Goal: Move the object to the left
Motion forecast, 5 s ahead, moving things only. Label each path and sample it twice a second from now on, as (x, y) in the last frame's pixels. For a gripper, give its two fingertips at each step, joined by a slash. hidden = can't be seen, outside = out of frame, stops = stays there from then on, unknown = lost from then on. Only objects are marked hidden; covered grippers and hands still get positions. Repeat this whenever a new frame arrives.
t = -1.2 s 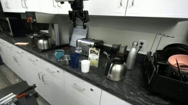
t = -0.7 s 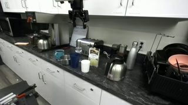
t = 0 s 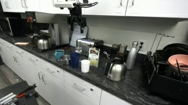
gripper: (82, 33)/(73, 31) (78, 34)/(69, 32) (78, 34)/(69, 32) (77, 35)/(68, 33) (79, 40)/(71, 39) (79, 43)/(71, 42) (79, 44)/(71, 43) (82, 47)/(74, 46) (83, 51)/(75, 51) (82, 52)/(78, 52) (82, 51)/(78, 51)

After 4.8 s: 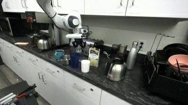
clear plastic water bottle: (78, 54) (78, 53) (73, 45) (69, 38) (64, 35) (58, 34) (58, 34) (54, 36) (52, 39) (50, 44) (50, 45)
gripper: (82, 51)/(78, 51) (82, 51)/(77, 51) (77, 43)/(72, 42) (73, 37)/(69, 36) (66, 32)/(62, 31) (61, 32)/(56, 32) (61, 32)/(56, 32) (57, 33)/(52, 33) (54, 36)/(49, 37) (52, 41)/(47, 41) (52, 43)/(48, 44)

